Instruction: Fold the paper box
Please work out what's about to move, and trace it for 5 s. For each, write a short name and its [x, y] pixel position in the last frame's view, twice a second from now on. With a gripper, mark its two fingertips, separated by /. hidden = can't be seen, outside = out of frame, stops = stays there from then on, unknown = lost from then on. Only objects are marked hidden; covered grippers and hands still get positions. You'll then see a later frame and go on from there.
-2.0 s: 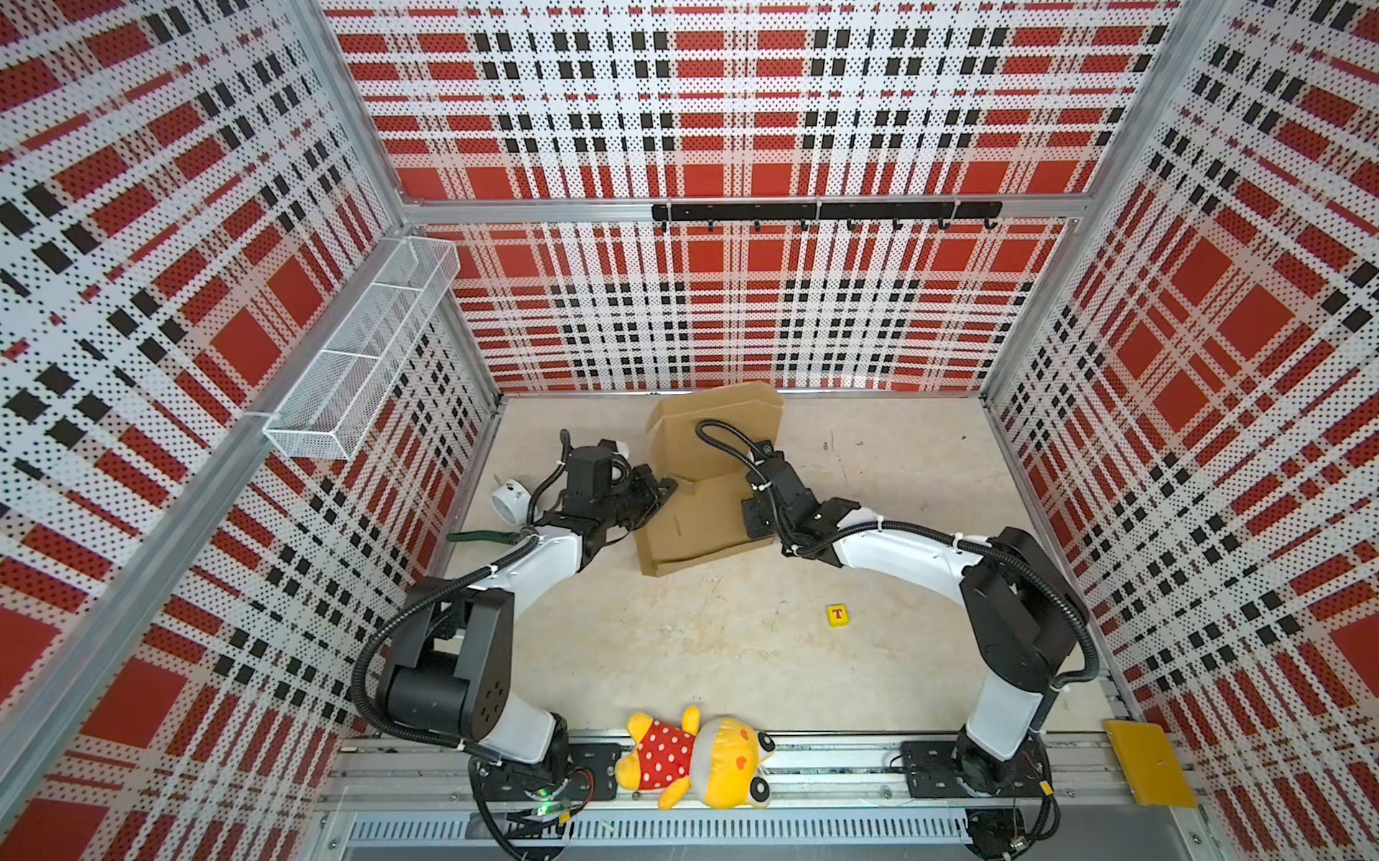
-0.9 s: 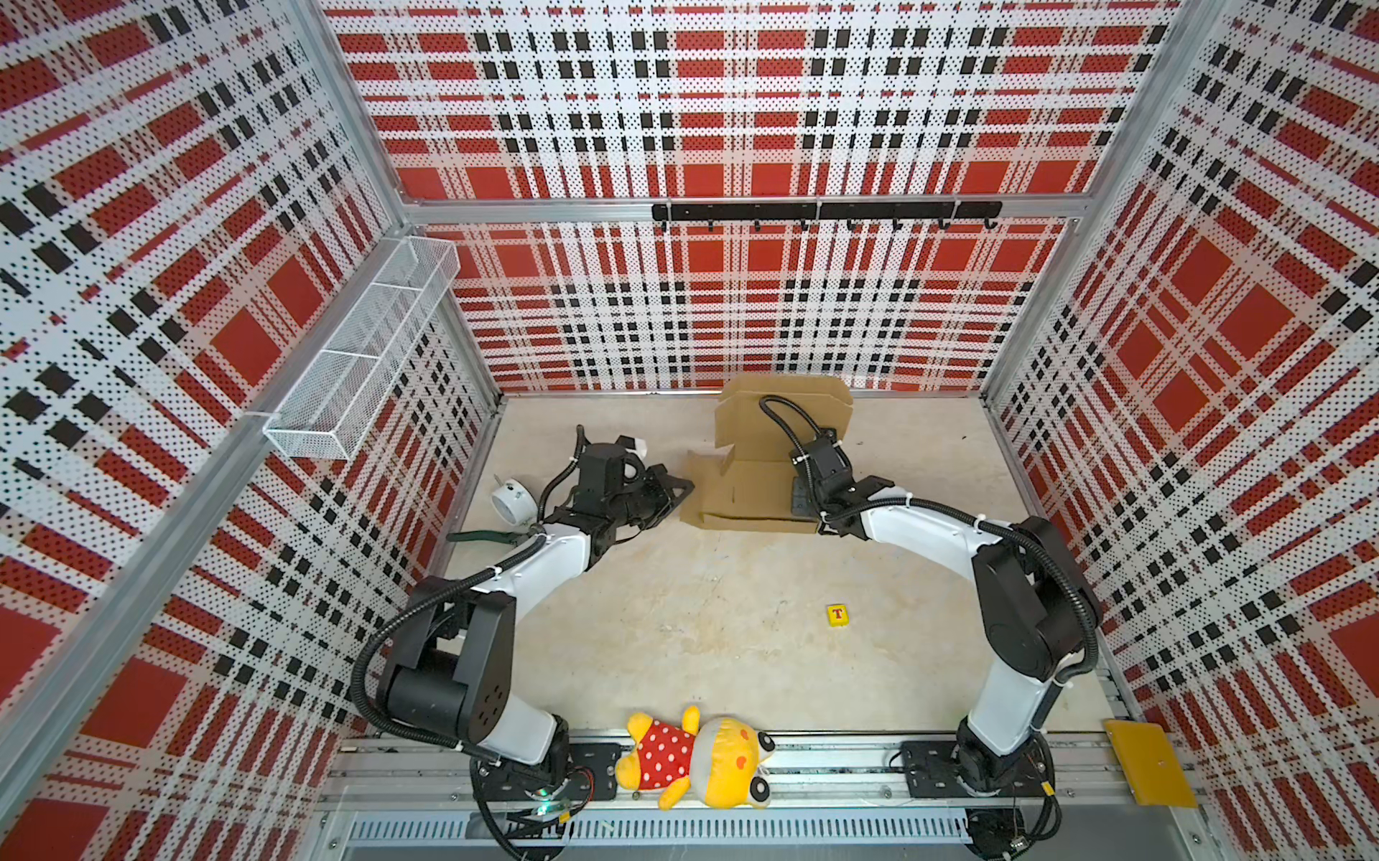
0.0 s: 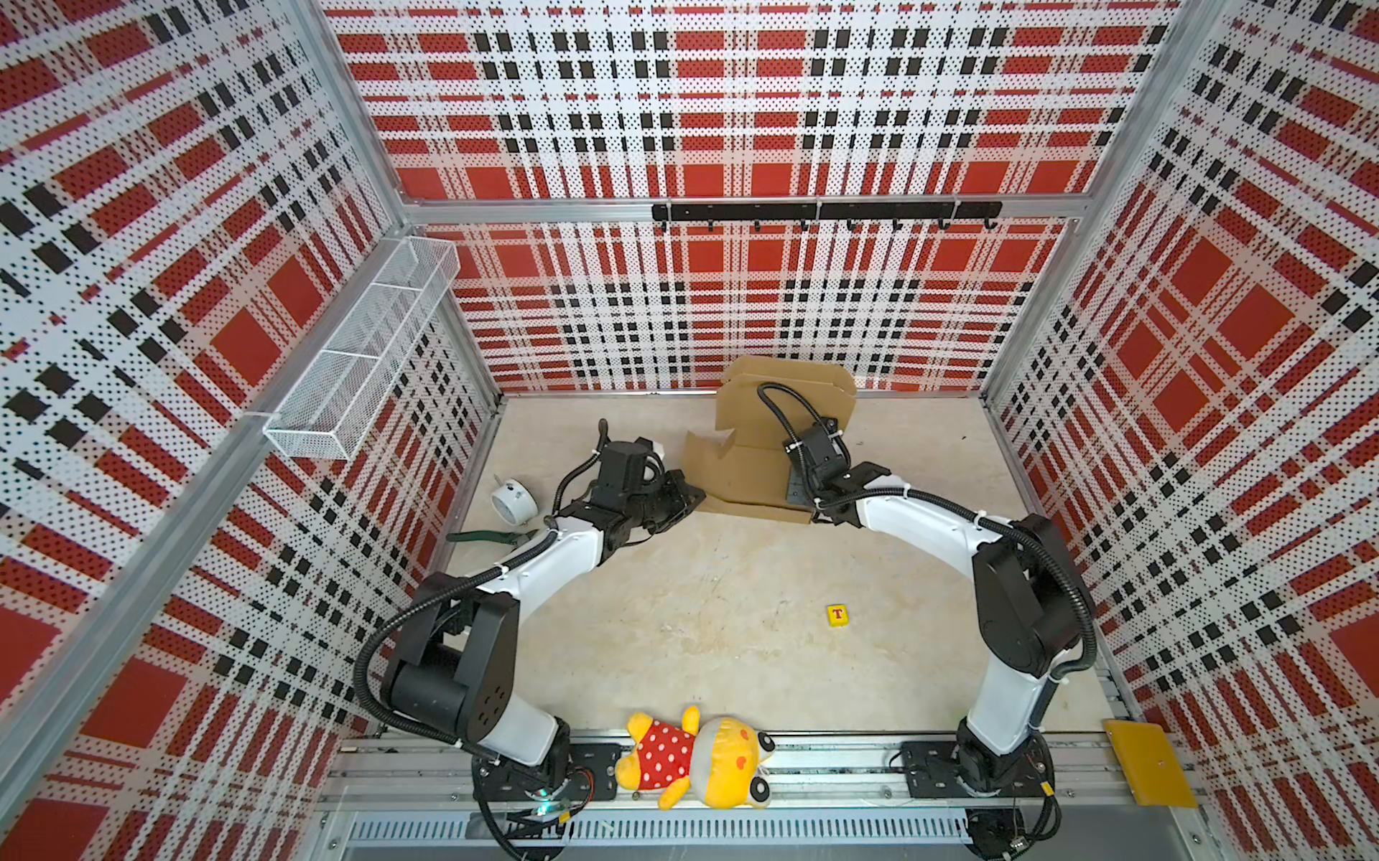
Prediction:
robot's left gripper: [705, 496]/[705, 496] [705, 496]/[705, 496] [706, 500]/[706, 500] [709, 499]/[709, 499] [716, 502]/[716, 502] [727, 511]/[727, 511] [722, 496]/[727, 494] [660, 456]/[675, 444] [652, 463]/[673, 445] [676, 458]/[692, 445] [685, 459]/[701, 446]
robot's right gripper: [811, 481]/[812, 481] [816, 477]/[817, 478] [812, 478]/[813, 478] [791, 488]/[792, 488] [778, 487]/[779, 487] [781, 486]/[782, 486] [823, 487]/[824, 487] [827, 483]/[828, 483] [808, 475]/[809, 475] stops

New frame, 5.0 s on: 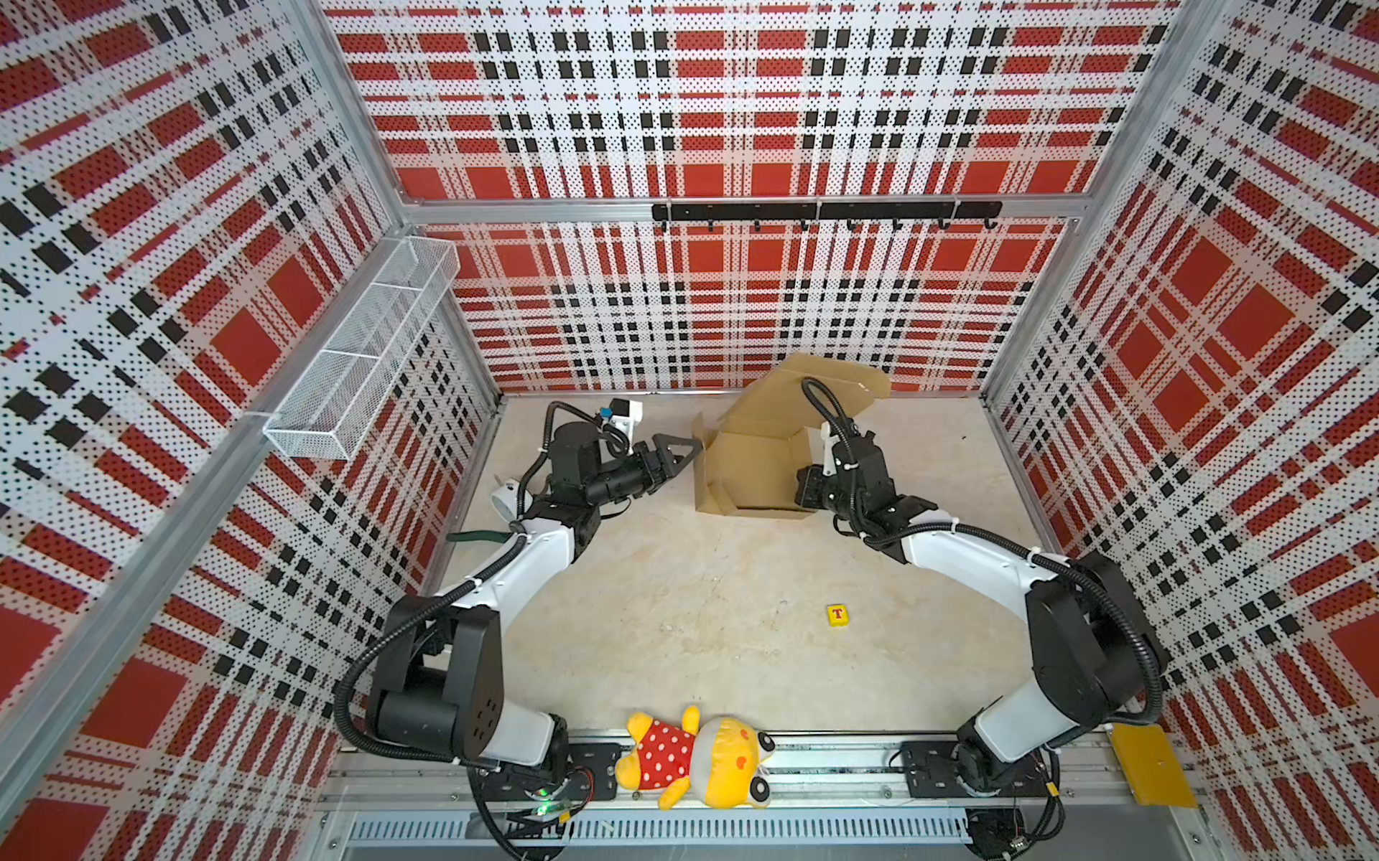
brown cardboard box: [782, 439] [781, 441] [770, 441] [773, 443] [770, 442] [766, 447] [761, 452] [752, 457] [744, 472] stops
robot's left gripper: [685, 459]/[701, 446] [695, 468]/[709, 458] [701, 476]/[714, 467] [702, 480]/[715, 472] [701, 482]/[711, 476] [709, 493]/[720, 487] [707, 494]/[720, 490] [705, 502]/[719, 500] [705, 518]/[713, 518] stops
robot's right gripper: [799, 473]/[800, 474] [798, 474]/[799, 474] [796, 474]/[797, 474] [803, 476]/[804, 476] [797, 477]/[798, 477] [795, 483]/[796, 483] [789, 488]/[791, 488] [787, 493]/[788, 493] [784, 506]/[785, 507] [779, 521]/[779, 521] [776, 521]/[777, 521]

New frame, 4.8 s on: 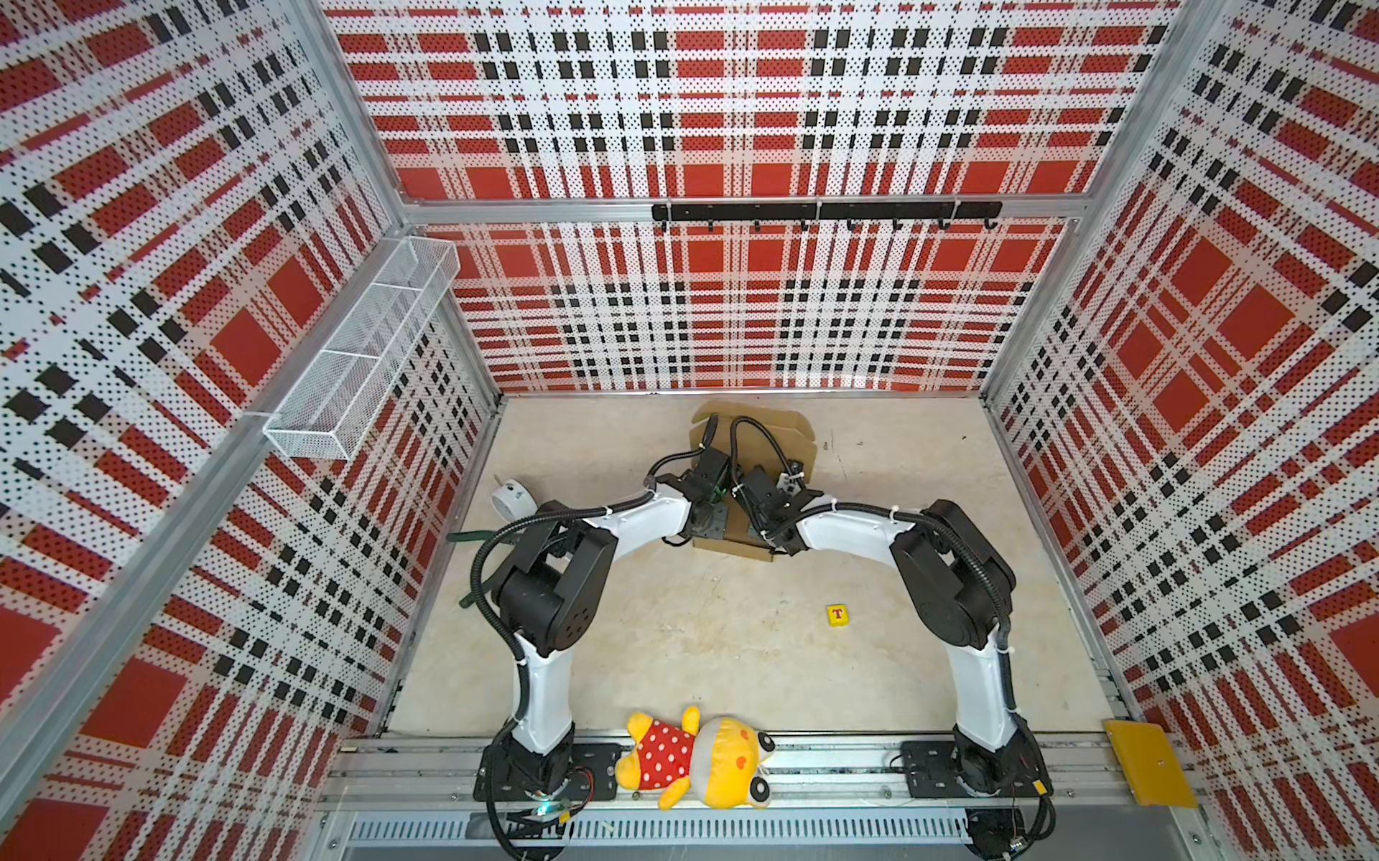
robot's left gripper: [701, 522]/[706, 522] [700, 512]/[704, 513] [692, 511]/[715, 516] [681, 486]/[714, 491] [662, 476]/[698, 479] [594, 466]/[632, 458] [582, 462]/[622, 451] [578, 464]/[624, 452] stops
robot's right gripper: [776, 522]/[777, 522] [774, 520]/[775, 520] [773, 521]/[774, 521] [769, 520]/[771, 520] [774, 522]/[775, 522] [774, 516]/[780, 517] [767, 512]/[784, 515] [788, 530]/[830, 538] [803, 579]/[853, 586] [819, 606]/[853, 610] [823, 614]/[845, 615]

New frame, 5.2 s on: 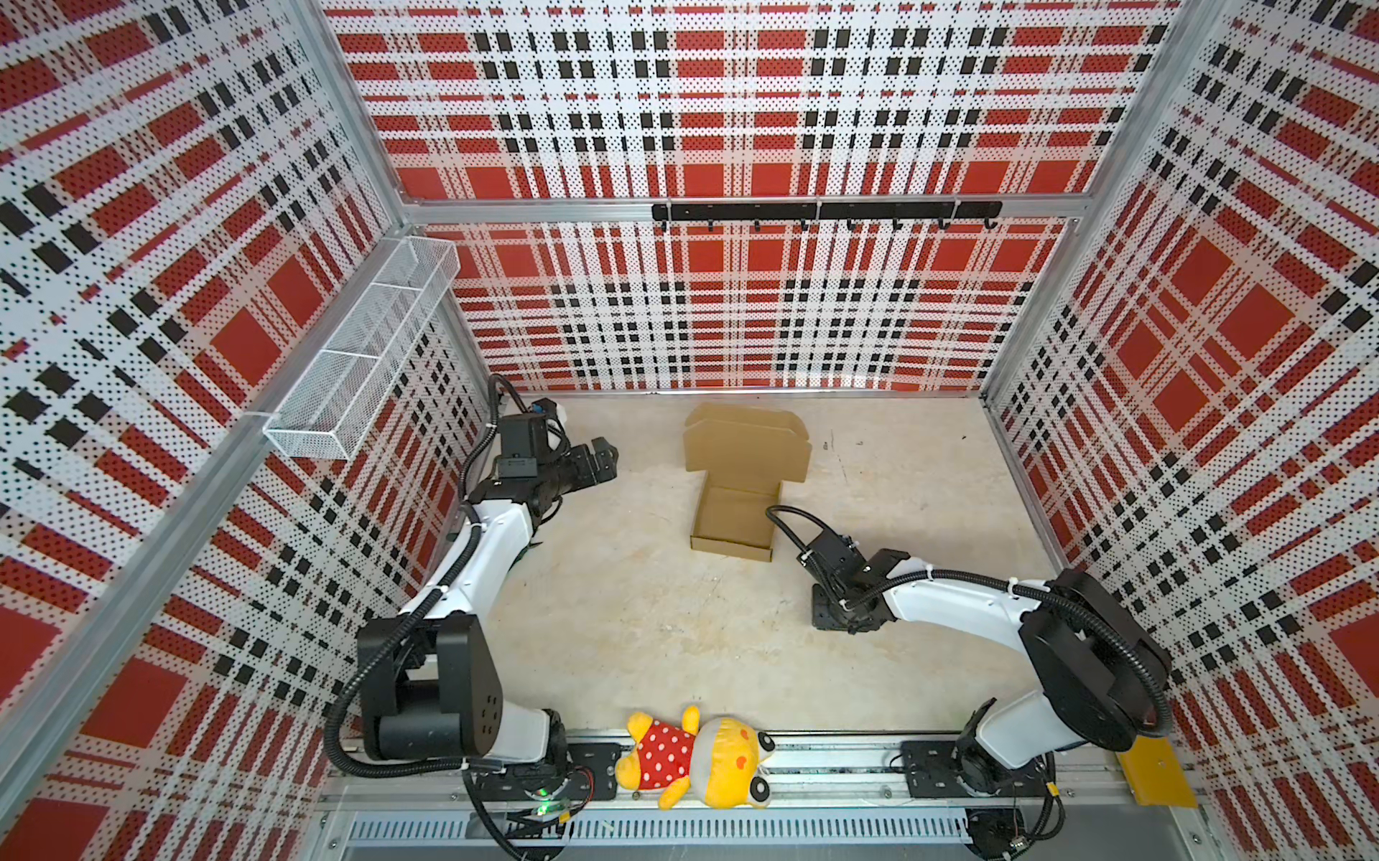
robot's right gripper: [824, 614]/[843, 615] [821, 609]/[837, 610] [805, 580]/[820, 580] [771, 541]/[786, 540] [741, 519]/[755, 517] [736, 512]/[750, 510] [734, 514]/[748, 513] [731, 513]/[750, 511] [737, 500]/[766, 499] [755, 513]/[796, 511] [791, 530]/[844, 530]

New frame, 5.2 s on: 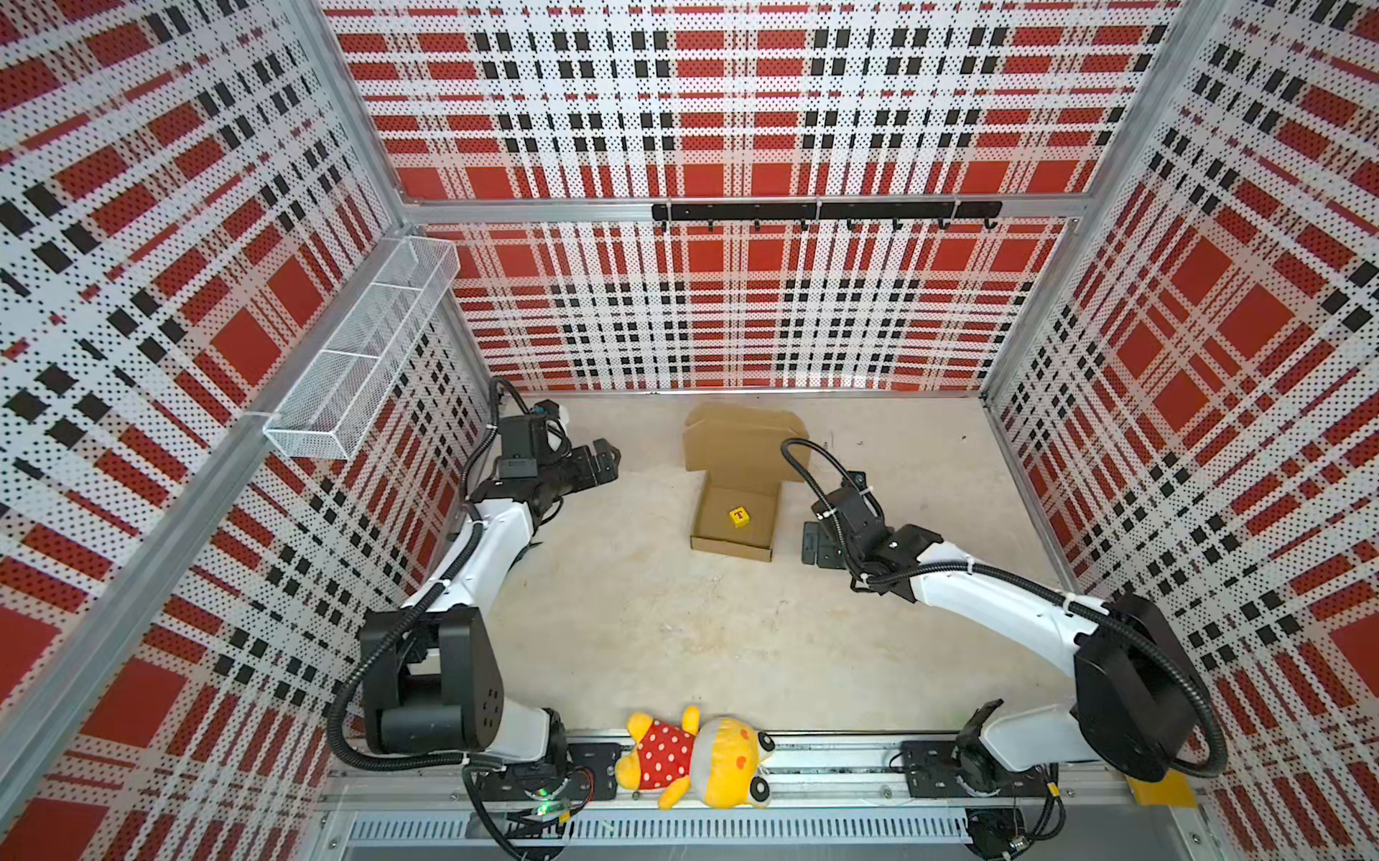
brown cardboard box: [743, 480] [743, 480] [743, 480] [743, 480] [743, 480] [743, 481] [743, 487] [741, 496] [737, 504] [730, 507] [727, 510]
small yellow letter block: [739, 517] [739, 517] [739, 517] [739, 517] [739, 517] [739, 517] [738, 520] [734, 527] [728, 534] [722, 538] [718, 540]
robot's left gripper: [574, 468]/[618, 455] [615, 463]/[659, 463] [652, 424]/[690, 440] [667, 427]/[700, 445] [682, 422]/[707, 437] [690, 434]/[705, 442] [695, 441]/[703, 444] [705, 446]/[709, 447] [708, 449]/[712, 450] [710, 446]/[714, 448] [720, 450]/[723, 452]
robot's right gripper: [811, 535]/[865, 538] [842, 529]/[895, 538] [859, 500]/[907, 515] [832, 448]/[872, 463] [818, 449]/[855, 463] [809, 451]/[843, 465] [800, 469]/[834, 481] [804, 481]/[839, 492] [795, 502]/[831, 513] [788, 505]/[819, 511] [786, 526]/[815, 525]

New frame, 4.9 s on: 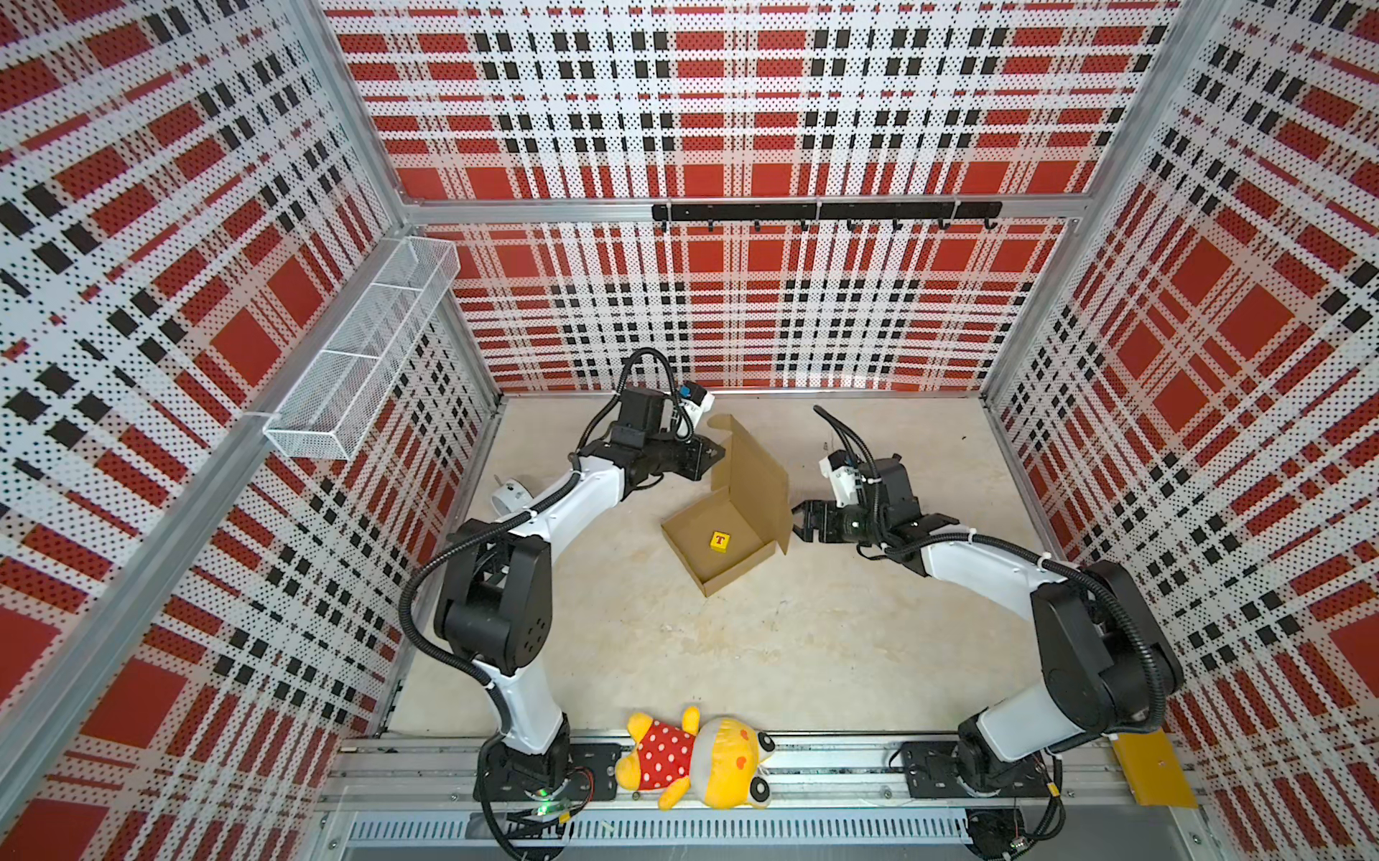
robot's left gripper: [720, 450]/[723, 452] [721, 451]/[724, 452] [727, 454]/[730, 456] [726, 455]/[729, 456] [712, 468]/[715, 469] [705, 470]/[708, 470] [707, 469]/[710, 469] [692, 492]/[702, 494] [650, 495]/[677, 498] [629, 515]/[655, 509] [656, 517]/[678, 511]
robot's right gripper: [783, 516]/[812, 516] [774, 532]/[799, 521] [754, 544]/[776, 523] [751, 533]/[770, 514] [744, 538]/[762, 520] [745, 534]/[761, 519] [746, 530]/[762, 516] [737, 544]/[751, 528] stops

